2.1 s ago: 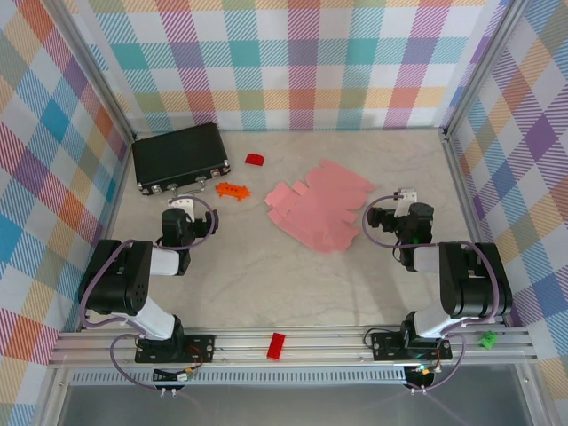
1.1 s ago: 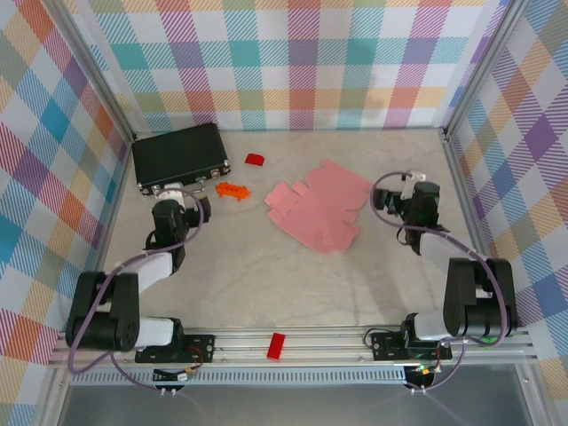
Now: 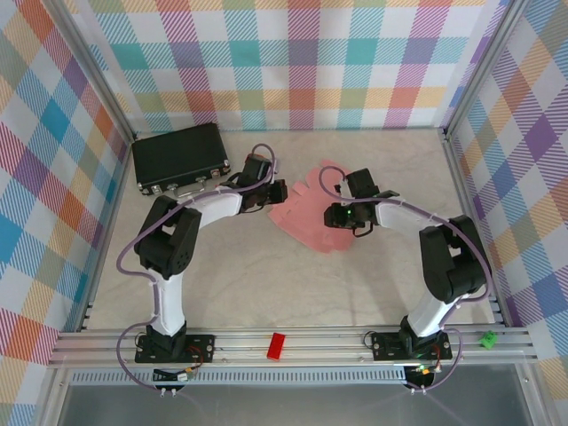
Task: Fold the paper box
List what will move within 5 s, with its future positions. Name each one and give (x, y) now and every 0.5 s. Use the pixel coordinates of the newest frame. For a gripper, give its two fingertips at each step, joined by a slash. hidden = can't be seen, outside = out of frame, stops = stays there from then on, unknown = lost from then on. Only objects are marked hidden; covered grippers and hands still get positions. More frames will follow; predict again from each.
pink paper box blank: (320, 206) (317, 209) (311, 212) (319, 217) (325, 221) (326, 222) (329, 223) (324, 232) (315, 238) stops
robot's left gripper: (285, 193)/(285, 193) (278, 213)/(278, 213) (270, 229)/(270, 229) (274, 221)/(274, 221) (284, 195)/(291, 196) (288, 218)/(288, 218) (293, 234)/(293, 234) (296, 205)/(296, 205) (308, 197)/(308, 196) (283, 180)/(299, 180) (262, 199)/(281, 198)
robot's right gripper: (327, 221)/(335, 222) (330, 228)/(338, 228) (327, 230)/(333, 231) (327, 238)/(333, 238) (322, 242)/(330, 242) (335, 203)/(340, 203) (337, 216)/(342, 216) (330, 240)/(336, 241) (308, 247)/(313, 248) (321, 224)/(327, 225) (317, 241)/(321, 242)

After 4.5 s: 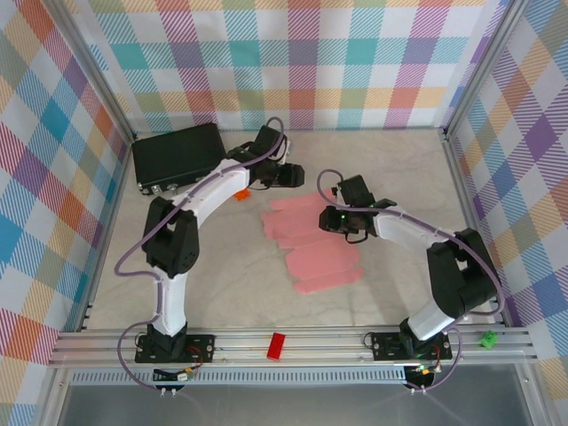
robot's left gripper: (282, 180)/(298, 180) (262, 199)/(281, 198) (269, 204)/(283, 203) (280, 200)/(290, 199) (280, 197)/(292, 197) (276, 180)/(291, 182) (289, 228)/(289, 228) stops
robot's right gripper: (321, 224)/(327, 225) (317, 241)/(321, 242) (314, 241)/(318, 242) (313, 241)/(316, 242) (312, 241)/(316, 241) (326, 214)/(335, 216) (335, 193)/(346, 195) (333, 193)/(344, 194) (328, 195)/(339, 196) (317, 198)/(327, 198) (318, 196)/(328, 197)

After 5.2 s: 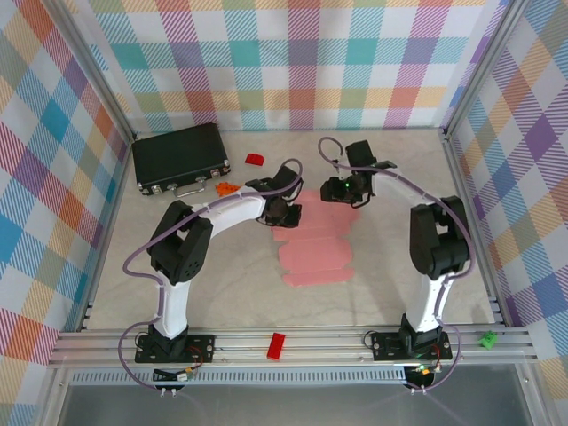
robot's left gripper: (291, 222)/(292, 222) (264, 223)/(277, 223) (268, 232)/(281, 231) (272, 238)/(282, 236) (281, 234)/(289, 233) (290, 231)/(298, 230) (280, 225)/(291, 225) (301, 221)/(301, 221) (304, 230)/(304, 230) stops
robot's right gripper: (323, 198)/(333, 198) (315, 234)/(320, 234) (312, 238)/(317, 238) (311, 238)/(316, 239) (311, 239)/(316, 239) (310, 238)/(315, 239) (318, 222)/(324, 223) (346, 230)/(356, 232) (344, 231)/(354, 235) (338, 231)/(347, 234) (331, 228)/(339, 230)

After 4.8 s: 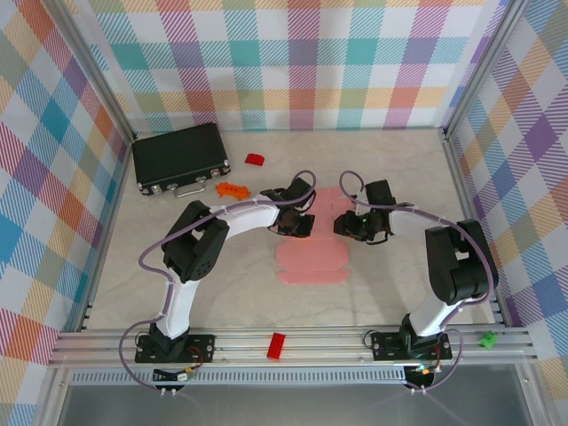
robot's left gripper: (303, 233)/(303, 233) (303, 232)/(303, 232) (301, 230)/(301, 230) (298, 217)/(302, 218) (284, 250)/(284, 250) (274, 248)/(274, 248) (273, 233)/(273, 233) (285, 231)/(285, 231) (288, 238)/(288, 238) stops
robot's right gripper: (335, 230)/(342, 233) (326, 227)/(333, 229) (327, 226)/(335, 228) (330, 201)/(336, 201) (320, 212)/(324, 212) (324, 224)/(327, 225) (324, 220)/(330, 222) (334, 186)/(347, 186) (328, 193)/(341, 191) (327, 199)/(339, 197) (324, 204)/(334, 202)

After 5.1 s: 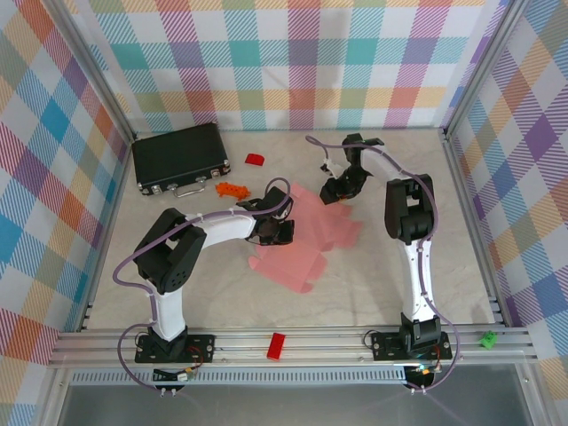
pink paper box blank: (304, 236) (304, 235) (304, 235) (304, 235) (305, 233) (306, 225) (306, 214) (305, 210) stops
robot's left gripper: (288, 239)/(288, 239) (288, 239)/(289, 239) (288, 239)/(289, 239) (288, 239)/(288, 239) (289, 238)/(289, 238) (297, 228)/(297, 228) (283, 231)/(286, 231) (280, 240)/(280, 240) (286, 235)/(286, 235) stops
robot's right gripper: (324, 205)/(333, 202) (322, 201)/(329, 198) (322, 201)/(328, 199) (320, 203)/(325, 200) (322, 197)/(323, 197) (325, 187)/(326, 186) (323, 180)/(324, 179) (319, 181)/(320, 181) (315, 183)/(315, 183) stops

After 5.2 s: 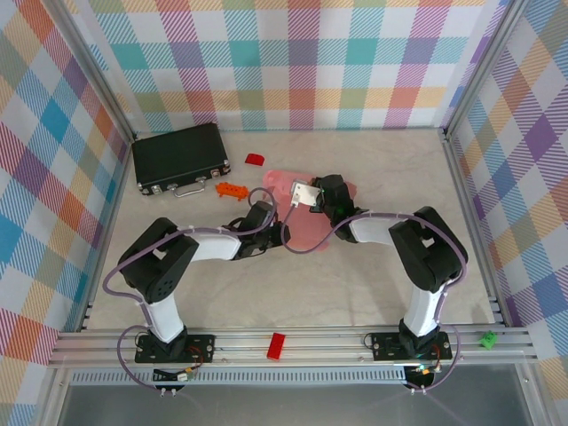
robot's left gripper: (283, 234)/(287, 233) (274, 236)/(276, 236) (280, 236)/(280, 236) (260, 225)/(269, 222) (216, 196)/(227, 191) (234, 172)/(245, 169) (248, 176)/(257, 174) (250, 190)/(258, 189) stops

